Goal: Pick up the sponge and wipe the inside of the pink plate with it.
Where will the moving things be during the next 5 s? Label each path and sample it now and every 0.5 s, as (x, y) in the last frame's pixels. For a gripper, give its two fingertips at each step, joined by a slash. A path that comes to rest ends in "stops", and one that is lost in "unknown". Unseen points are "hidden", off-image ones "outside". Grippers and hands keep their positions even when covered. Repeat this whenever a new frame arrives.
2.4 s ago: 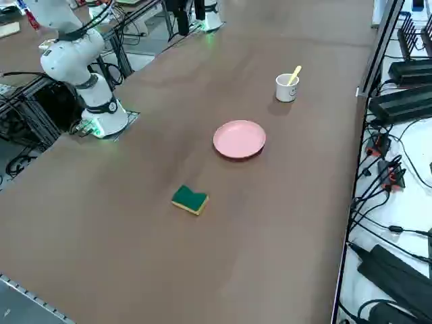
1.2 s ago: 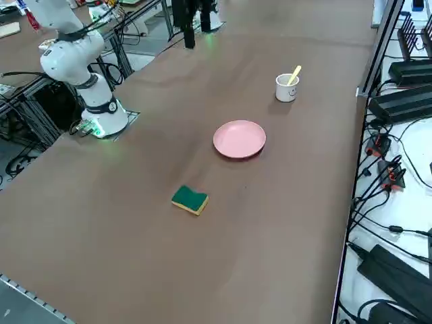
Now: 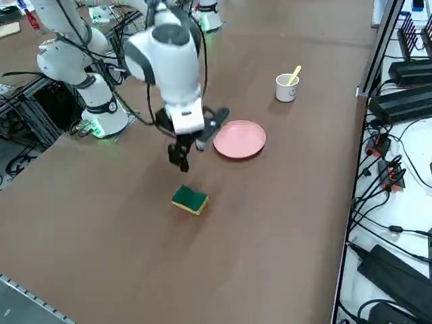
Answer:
green and yellow sponge: (190, 200) (190, 200) (190, 200) (190, 200) (190, 200) (199, 184) (218, 154) (238, 124) (234, 130) (230, 136) (226, 142)
gripper: (185, 171)/(201, 151) (186, 197)/(199, 179) (185, 206)/(196, 189) (185, 210)/(197, 193) (187, 208)/(196, 195) (192, 195)/(194, 192) (216, 147)/(217, 144) (238, 127)/(240, 125) (234, 135)/(236, 134) (230, 140)/(231, 139) (225, 147)/(227, 145)

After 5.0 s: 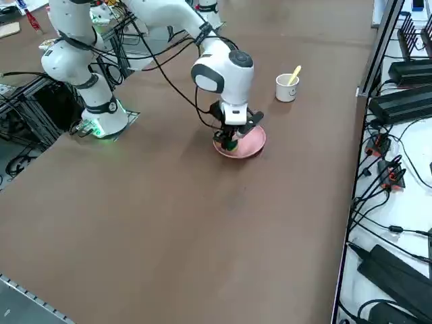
green and yellow sponge: (226, 142) (228, 146) (236, 142) (243, 138) (251, 134) (243, 131) (235, 130) (229, 135) (232, 139) (236, 143) (239, 146)
gripper: (225, 147)/(227, 145) (228, 150)/(229, 149) (240, 151)/(241, 150) (254, 140)/(256, 139) (252, 136)/(253, 135) (244, 132)/(246, 131) (235, 132)/(236, 131) (227, 138)/(229, 137) (222, 145)/(223, 144) (224, 150)/(226, 149) (239, 151)/(240, 150)

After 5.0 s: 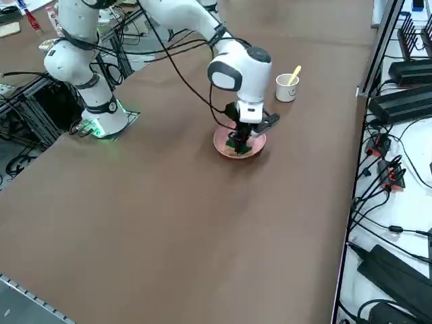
green and yellow sponge: (239, 146) (242, 141) (245, 135) (241, 133) (229, 134) (231, 140) (233, 145) (238, 143) (246, 134) (230, 128) (211, 152)
gripper: (239, 151)/(240, 150) (251, 141)/(252, 140) (250, 136)/(252, 135) (239, 134)/(241, 133) (228, 137)/(229, 136) (221, 146)/(223, 145) (226, 150)/(227, 148) (241, 151)/(242, 150) (245, 138)/(247, 136) (230, 132)/(232, 131) (204, 154)/(206, 153)

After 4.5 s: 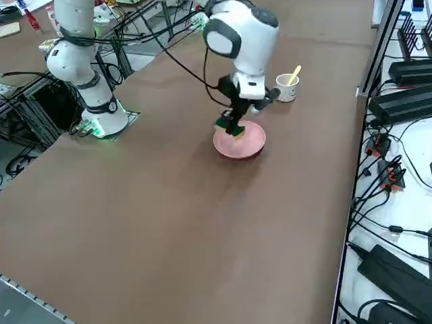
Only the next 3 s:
green and yellow sponge: (230, 128) (211, 152) (192, 176) (192, 180) (195, 182) (197, 184) (198, 186)
gripper: (230, 132)/(232, 131) (204, 154)/(206, 153) (189, 182)/(190, 181) (188, 188)/(194, 181) (194, 179)/(206, 162) (207, 147)/(221, 129) (226, 84)/(238, 67)

